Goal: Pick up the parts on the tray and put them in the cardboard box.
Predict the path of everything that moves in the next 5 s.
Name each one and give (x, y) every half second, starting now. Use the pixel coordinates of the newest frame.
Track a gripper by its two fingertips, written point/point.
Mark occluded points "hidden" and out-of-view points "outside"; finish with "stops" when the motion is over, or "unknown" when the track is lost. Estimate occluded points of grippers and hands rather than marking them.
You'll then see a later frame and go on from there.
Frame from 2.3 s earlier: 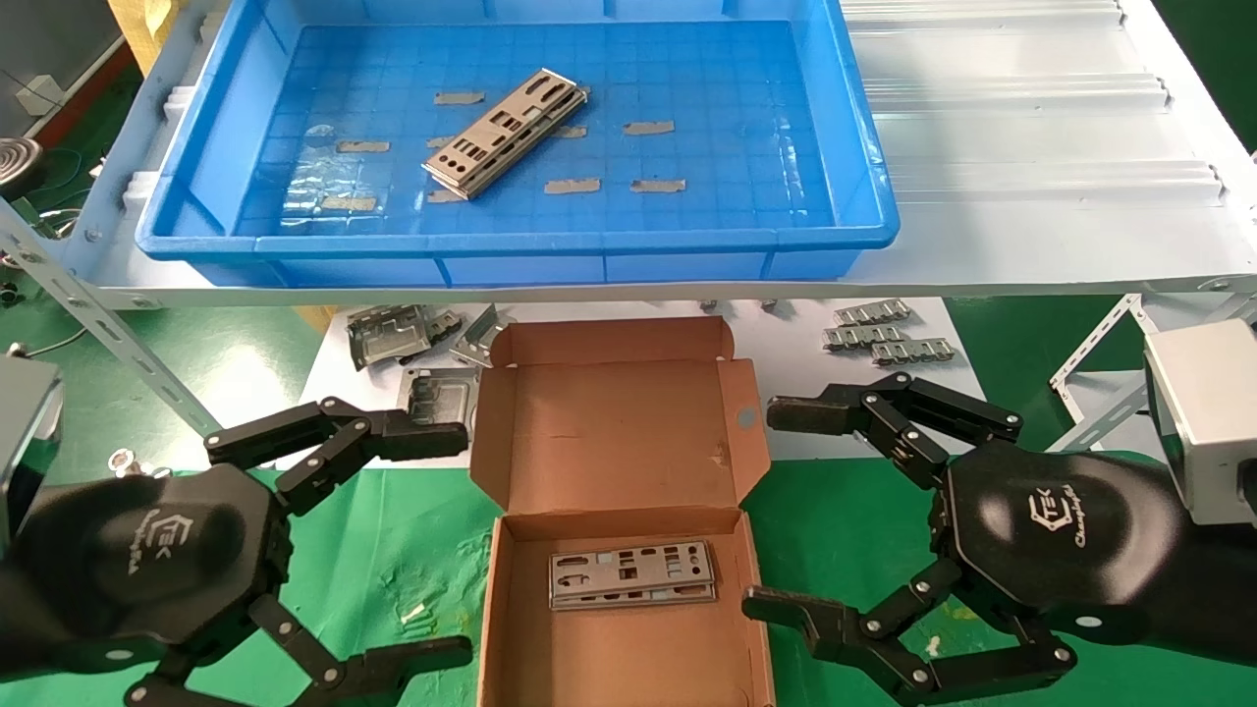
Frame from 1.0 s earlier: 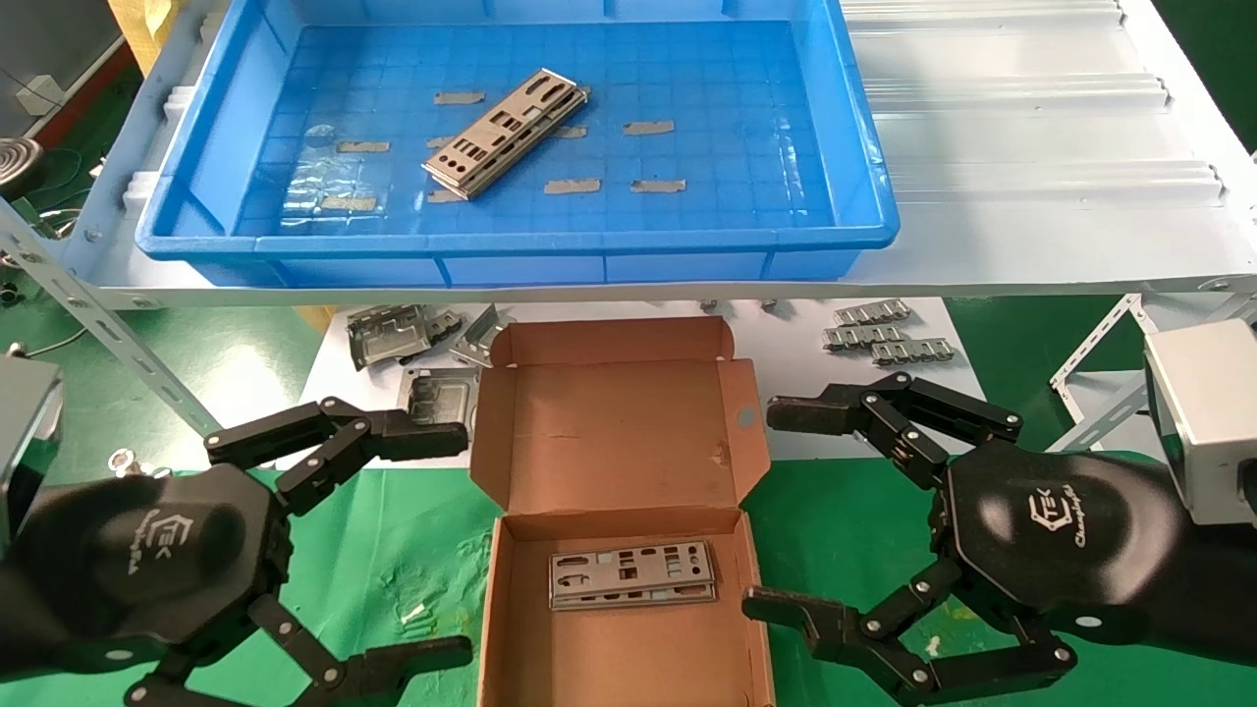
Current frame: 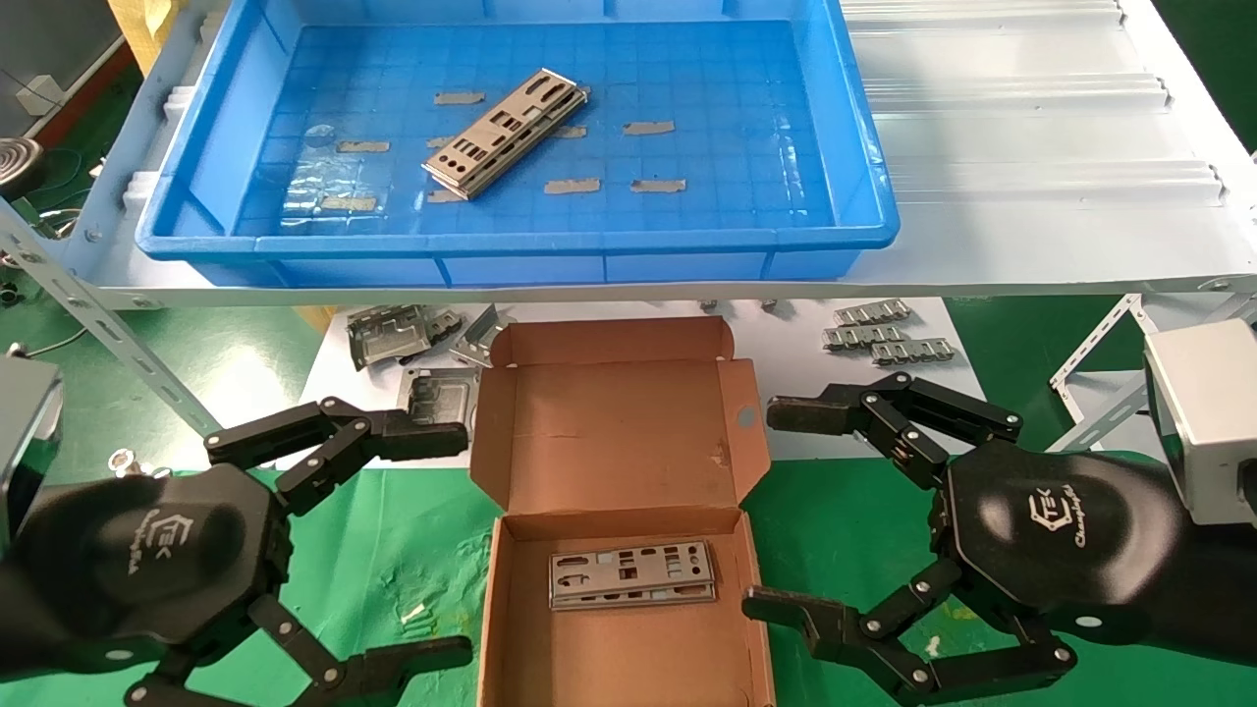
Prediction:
robot's right gripper: (754, 606)/(765, 414) (754, 606)/(765, 414) (754, 606)/(765, 414) (754, 606)/(765, 414) (754, 606)/(765, 414) (754, 606)/(765, 414) (750, 599)/(761, 418) (733, 567)/(743, 437) (722, 522)/(726, 471) (721, 501)/(722, 489) (721, 500)/(722, 491)

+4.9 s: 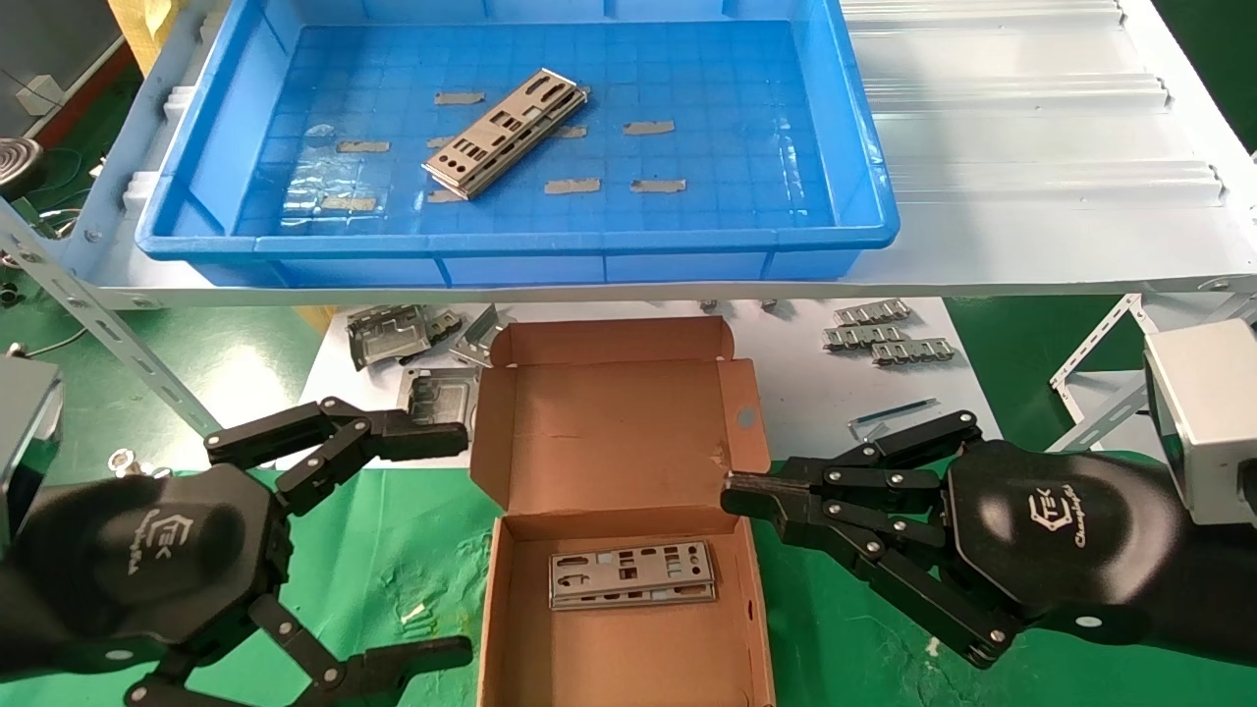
perforated metal plate: (505, 130) (505, 130) (505, 130) (505, 130) (505, 130) (505, 130) (505, 130) (505, 130) (502, 125) (510, 114) (528, 159)
robot's left gripper: (455, 631)/(454, 460) (457, 612)/(454, 443) (507, 298)/(469, 185) (578, 85)/(519, 28) (581, 90)/(518, 51) (563, 109)/(501, 74) (557, 112)/(495, 78) (553, 113)/(502, 87) (545, 104)/(516, 90) (553, 94)/(529, 81) (570, 71)/(546, 58)
robot's right gripper: (721, 500)/(722, 491) (721, 500)/(722, 491) (721, 500)/(722, 491) (721, 500)/(722, 491) (721, 501)/(722, 490) (722, 521)/(726, 472) (733, 566)/(743, 437) (750, 599)/(760, 418) stops

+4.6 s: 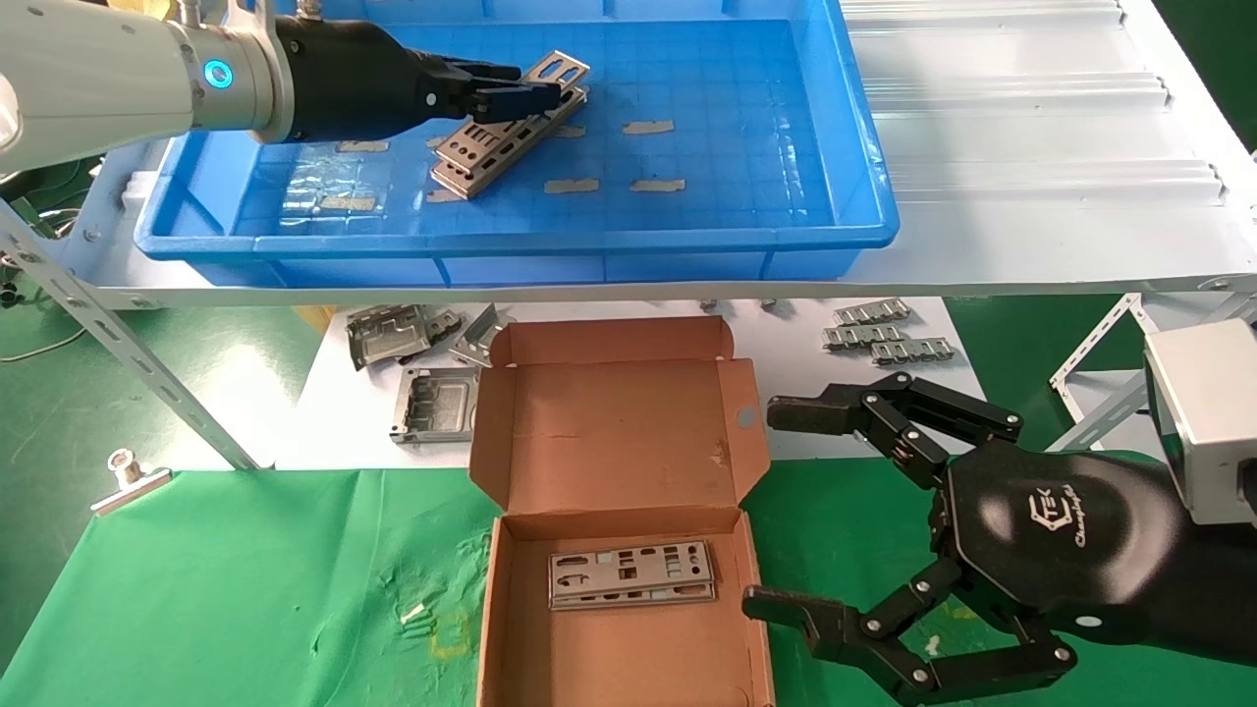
perforated metal plate: (513, 112) (532, 170) (550, 228) (562, 332) (608, 463) (640, 569) stops
robot's left gripper: (555, 92)/(532, 79) (575, 67)/(551, 53) (595, 122)/(577, 99) (602, 329)/(596, 293) (644, 538)/(643, 500) (665, 582)/(664, 548) (664, 586)/(662, 550) (675, 587)/(669, 525) (674, 571)/(660, 480) (653, 555)/(636, 458) (602, 523)/(583, 423)

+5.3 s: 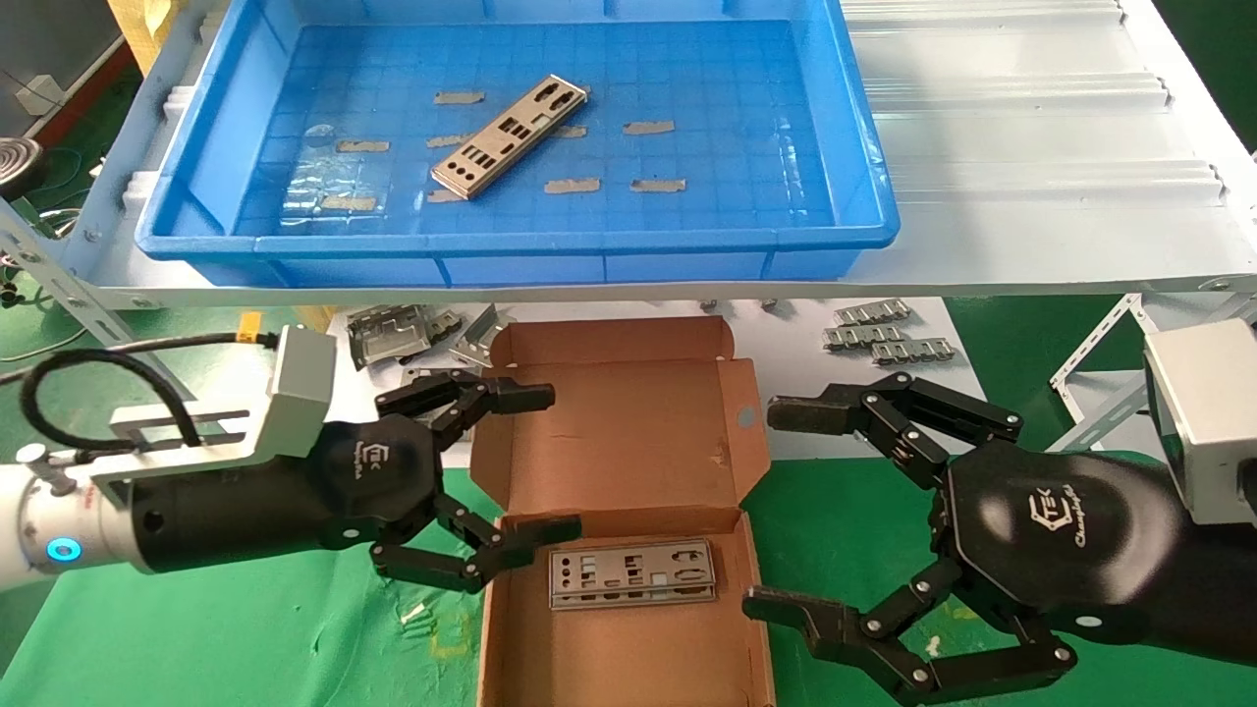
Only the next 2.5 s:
robot's left gripper: (566, 517)/(547, 410) (506, 541)/(492, 413) (456, 626)/(455, 457) (450, 642)/(451, 466) (453, 634)/(453, 461) (454, 632)/(453, 461)

